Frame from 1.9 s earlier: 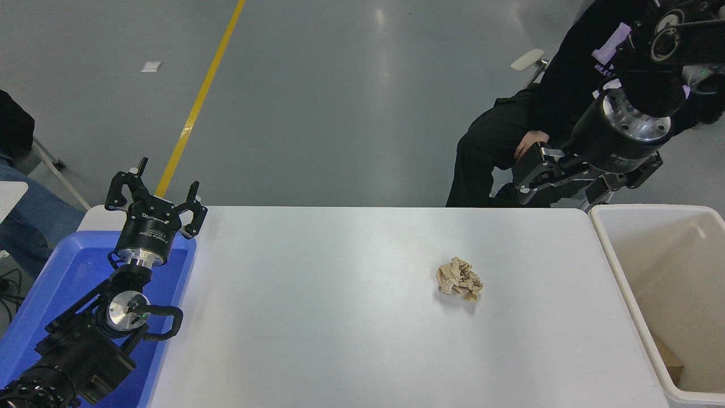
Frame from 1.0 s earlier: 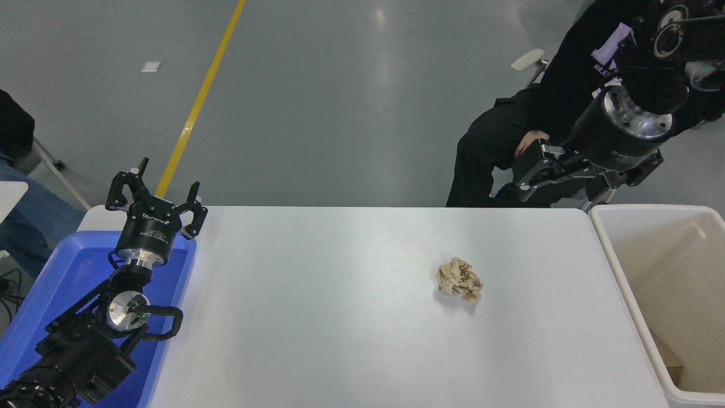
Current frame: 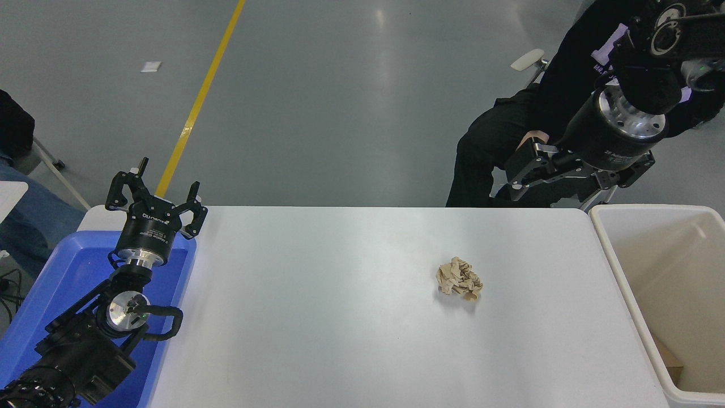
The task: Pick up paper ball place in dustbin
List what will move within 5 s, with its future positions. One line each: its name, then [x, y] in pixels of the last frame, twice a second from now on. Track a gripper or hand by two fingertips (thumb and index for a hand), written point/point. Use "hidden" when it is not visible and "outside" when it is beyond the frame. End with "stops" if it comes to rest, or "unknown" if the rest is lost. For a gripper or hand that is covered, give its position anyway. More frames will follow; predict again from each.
robot's right gripper: [516, 192]/[578, 194] [489, 200]/[547, 204] [453, 229]/[501, 228] [450, 256]/[492, 258] [437, 261]/[479, 266] [439, 263]/[480, 270] [445, 266]/[486, 274] [448, 271]/[485, 279] [451, 275]/[475, 281] [456, 281]/[465, 283] [459, 284]/[459, 284]

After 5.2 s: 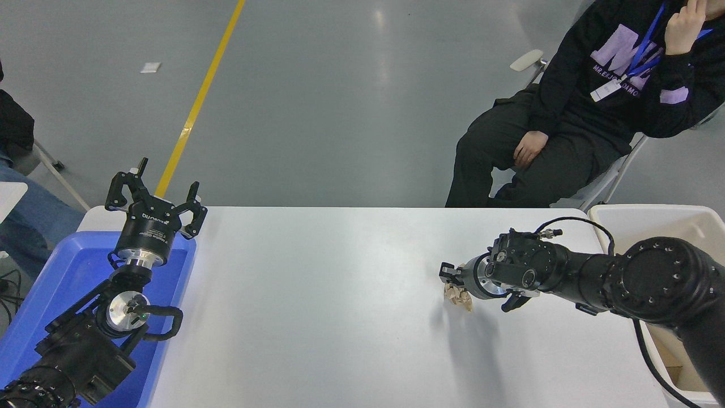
crumpled brown paper ball: [459, 289] [451, 300] [492, 247] [553, 158] [595, 161] [666, 189] [724, 257] [724, 282] [707, 291] [706, 293] [696, 300]
human hand on the right: [705, 16]/[703, 0] [709, 17]/[712, 0] [715, 19]/[718, 0] outside outside [714, 20]/[722, 2] stops
robot's right gripper: [458, 287]/[458, 287] [450, 293]/[450, 293] [489, 251]/[489, 251] [551, 140]/[551, 140] [566, 137]/[566, 137] [671, 180]/[671, 180] outside outside [715, 284]/[715, 284] [715, 287]/[715, 287] [698, 269]/outside

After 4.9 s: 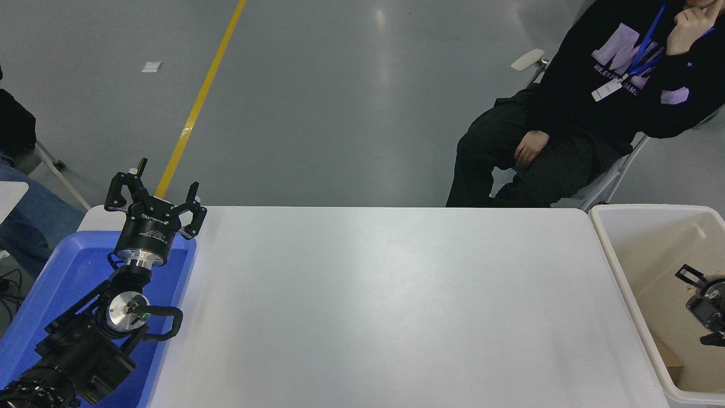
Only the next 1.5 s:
crumpled brown paper ball: [706, 292] [654, 330] hidden hidden
robot's right gripper: [697, 274]/outside [705, 261]/outside [695, 243]/outside [626, 223]/[688, 241]

